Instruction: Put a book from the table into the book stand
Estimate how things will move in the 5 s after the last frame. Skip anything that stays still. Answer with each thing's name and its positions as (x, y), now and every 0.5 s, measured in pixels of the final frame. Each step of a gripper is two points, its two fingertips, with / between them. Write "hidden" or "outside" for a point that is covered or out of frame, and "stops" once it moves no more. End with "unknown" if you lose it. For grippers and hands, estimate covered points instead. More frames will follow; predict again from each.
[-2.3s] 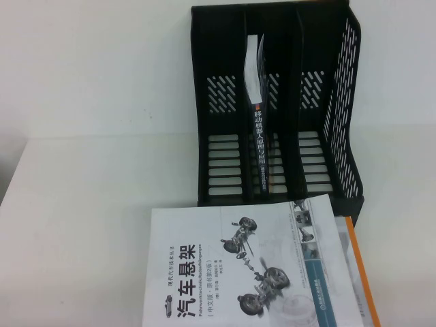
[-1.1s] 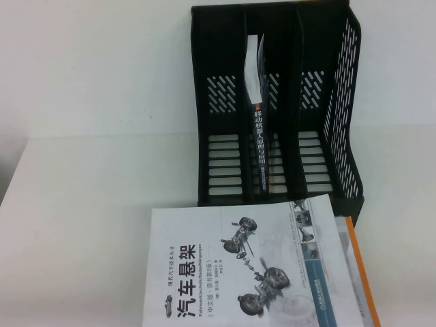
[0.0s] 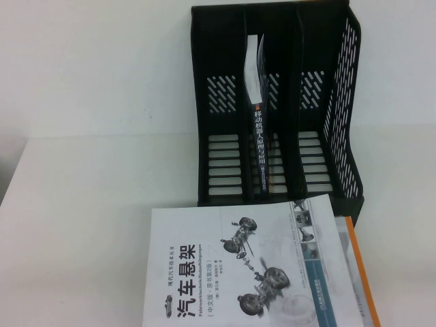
white book with car suspension cover: (247, 271) (247, 271) (247, 271) (247, 271) (247, 271) (247, 271) (238, 271) (228, 271) (221, 270) (212, 269) (206, 269)
robot's left gripper: outside outside outside outside (100, 260)/(100, 260) (144, 251)/(144, 251) (134, 245)/(146, 235) (123, 247)/(138, 235) (93, 266)/(107, 247) (102, 272)/(114, 245) (104, 272)/(115, 247)
robot's right gripper: outside outside outside outside (416, 269)/(417, 269) (361, 267)/(362, 267) (348, 276)/(348, 276) (331, 279)/(331, 279) (321, 278)/(321, 278) (314, 277)/(314, 277) (306, 271)/(306, 271)

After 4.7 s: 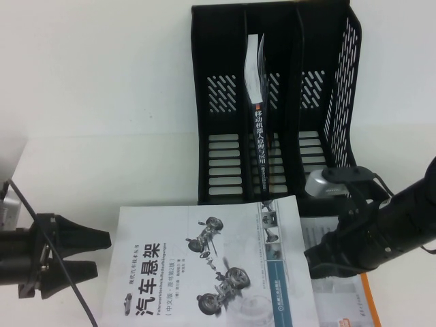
white book with car suspension cover: (209, 268) (204, 269) (197, 269) (192, 268) (187, 267) (168, 239) (140, 193) (126, 153) (134, 123) (143, 92) (155, 76)
dark blue book: (259, 112) (259, 112) (259, 112) (259, 112) (259, 112) (259, 112) (259, 112) (263, 113) (273, 113) (283, 114) (290, 114)
robot's left gripper: (103, 267)/(114, 241) (107, 277)/(117, 252) (127, 277)/(137, 252) (128, 273)/(135, 256) (132, 265)/(134, 259) (112, 230)/(115, 225) (91, 185)/(96, 180) (122, 115)/(128, 110) (136, 38)/(143, 32) (120, 2)/outside (114, 17)/(121, 11)
robot's right gripper: (309, 273)/(309, 273) (303, 272)/(303, 272) (296, 273)/(296, 273) (288, 271)/(288, 270) (289, 271)/(290, 271) (318, 268)/(318, 268) (353, 259)/(354, 259) (359, 257)/(359, 257) (392, 240)/(392, 240) (403, 233)/(403, 233) (403, 234)/(403, 234)

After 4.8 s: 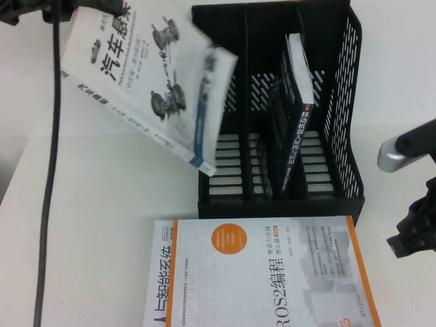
white book with car suspension cover: (148, 74) (167, 79) (183, 89) (197, 102) (211, 114) stops
robot's left gripper: (117, 17)/(124, 11) (128, 14)/(136, 8) (173, 61)/(181, 57) (192, 86)/(200, 84) (189, 84)/(210, 78) (158, 48)/(182, 44) outside outside/(1, 18) outside outside outside
robot's right gripper: (403, 235)/(404, 235) (401, 230)/(401, 230) (399, 230)/(399, 230) (397, 228)/(397, 227) (396, 227)/(397, 227) (421, 200)/(422, 200) outside outside outside outside outside

